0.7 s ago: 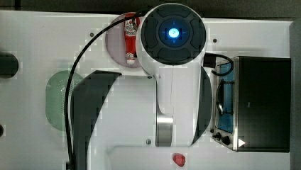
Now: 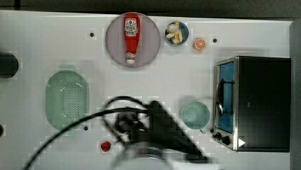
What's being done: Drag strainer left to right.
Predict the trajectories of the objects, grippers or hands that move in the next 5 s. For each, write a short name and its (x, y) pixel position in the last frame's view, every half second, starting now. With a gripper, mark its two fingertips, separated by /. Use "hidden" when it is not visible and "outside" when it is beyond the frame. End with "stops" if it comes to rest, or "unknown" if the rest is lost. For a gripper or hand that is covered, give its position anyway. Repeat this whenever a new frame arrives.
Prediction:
green oval strainer: (67, 101) (67, 101) (67, 101) (67, 101) (67, 101) (69, 102) (74, 101) (93, 103) (119, 99) (138, 97) (153, 99)
gripper: (160, 148)/(132, 117) (82, 120)/(63, 97) (53, 132)/(42, 110) (54, 124)/(51, 102) (78, 121)/(78, 102) (85, 117)/(86, 98) (90, 113)/(90, 94) (109, 115)/(110, 97) (132, 110)/(134, 91) (153, 111)/(154, 92) (164, 111)/(165, 93)

